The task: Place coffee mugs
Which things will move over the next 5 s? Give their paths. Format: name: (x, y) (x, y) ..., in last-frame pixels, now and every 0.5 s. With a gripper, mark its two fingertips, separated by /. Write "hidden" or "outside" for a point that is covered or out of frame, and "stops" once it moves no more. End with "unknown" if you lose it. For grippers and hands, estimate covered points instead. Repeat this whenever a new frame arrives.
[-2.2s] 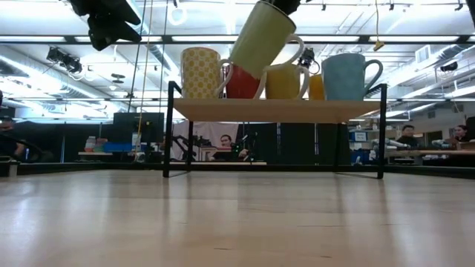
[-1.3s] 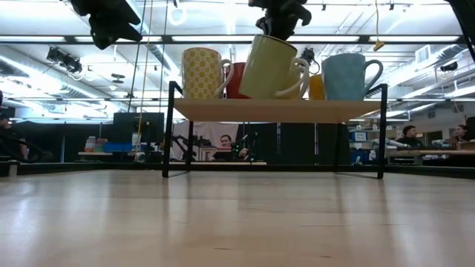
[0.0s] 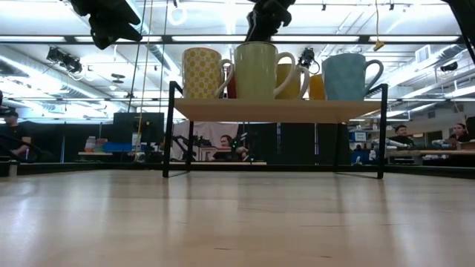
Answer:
robot's left gripper: (140, 39)/(138, 23) (140, 39)/(138, 23) (148, 34)/(146, 19) (178, 22)/(180, 13) (183, 56)/(187, 52) (179, 58)/(185, 56) stops
robot's right gripper: (246, 49)/(244, 49) (240, 46)/(239, 45) (237, 40)/(237, 40) (225, 30)/(226, 30) (223, 29)/(224, 30) (227, 34)/(228, 35) (246, 37)/(246, 36) (266, 43)/(265, 42) (278, 48)/(276, 47) (279, 48)/(276, 48) (264, 42)/(262, 43)

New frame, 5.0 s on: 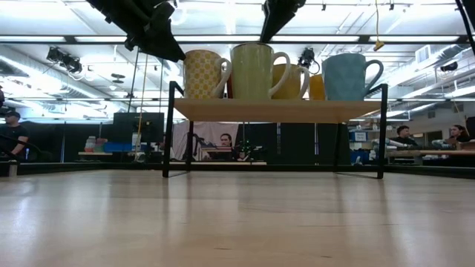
robot's left gripper: (178, 59)/(184, 57) (178, 48)/(183, 44) (173, 34)/(176, 24) (164, 18)/(163, 3) stops
robot's right gripper: (264, 42)/(262, 43) (260, 31)/(257, 32) outside/(267, 2) outside outside outside outside outside outside outside outside

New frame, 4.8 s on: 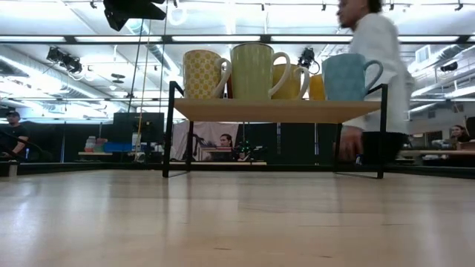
teal mug with white handle: hidden hidden hidden hidden hidden hidden (428, 122) (339, 129) (331, 131) stops
robot's right gripper: outside outside outside outside outside outside (334, 88)/(332, 88) (300, 103)/(297, 103) (299, 103)/(292, 104) (296, 100)/(285, 101) (293, 78)/(281, 79)

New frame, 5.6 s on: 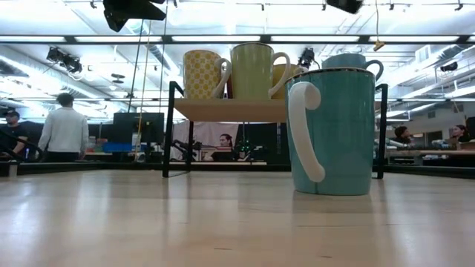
teal mug with white handle: (331, 131) (331, 131) (331, 131) (334, 130) (351, 129) (361, 129) (346, 133) stops
robot's right gripper: outside (381, 49)/(387, 58) (371, 77)/(378, 83) (355, 85)/(363, 90) (352, 100)/(355, 102) (332, 104)/(332, 104) (317, 106)/(315, 107) (316, 105)/(310, 108) (296, 59)/(292, 66) outside (409, 10)/(410, 21)

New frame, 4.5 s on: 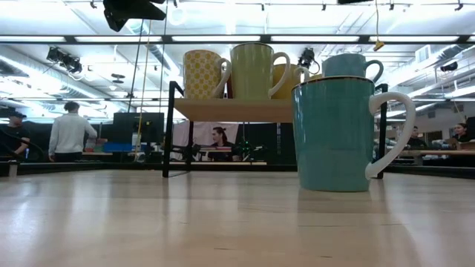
teal mug with white handle: (343, 133) (343, 133) (343, 133) (343, 133) (342, 133) (342, 133) (341, 133) (340, 133) (341, 133) (341, 118) (330, 62)
robot's right gripper: outside (409, 10)/(410, 21) (397, 53)/(400, 61) (380, 64)/(384, 71) (378, 68)/(382, 74) (378, 101)/(381, 103) (372, 102)/(377, 104) (372, 119)/(378, 120) (372, 120)/(375, 120) (371, 102)/(373, 103) (365, 33)/(367, 35)

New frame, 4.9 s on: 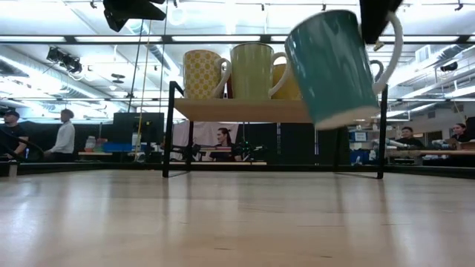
teal mug with white handle: (337, 68) (301, 36) (307, 17) (306, 17) (299, 34) (299, 47) (301, 59) (300, 64) (298, 64) (296, 66) (295, 70)
robot's right gripper: (368, 45)/(370, 47) (331, 10)/(333, 13) outside outside/(331, 0) (314, 21)/(317, 22) (318, 32)/(320, 33) (318, 45)/(320, 45) (317, 49)/(320, 49) (315, 49)/(319, 49) (312, 48)/(315, 48) (314, 63)/(317, 63)

